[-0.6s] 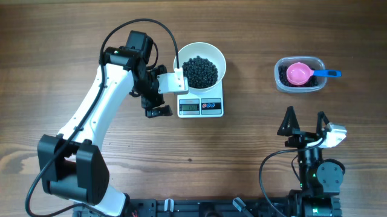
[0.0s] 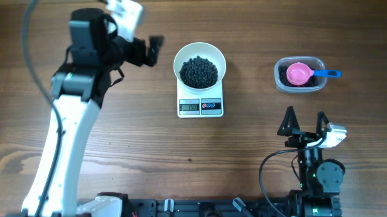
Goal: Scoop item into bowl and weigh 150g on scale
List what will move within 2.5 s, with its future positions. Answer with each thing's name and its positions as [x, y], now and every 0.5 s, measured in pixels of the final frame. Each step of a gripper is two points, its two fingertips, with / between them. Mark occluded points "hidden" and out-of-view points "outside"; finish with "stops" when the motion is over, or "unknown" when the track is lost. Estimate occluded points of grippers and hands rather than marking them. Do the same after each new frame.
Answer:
robot's left gripper: [130, 24]/[162, 37] [77, 62]/[114, 59] [79, 108]/[114, 112] [96, 113]/[124, 108] [99, 118]/[127, 112] [101, 117]/[129, 112]

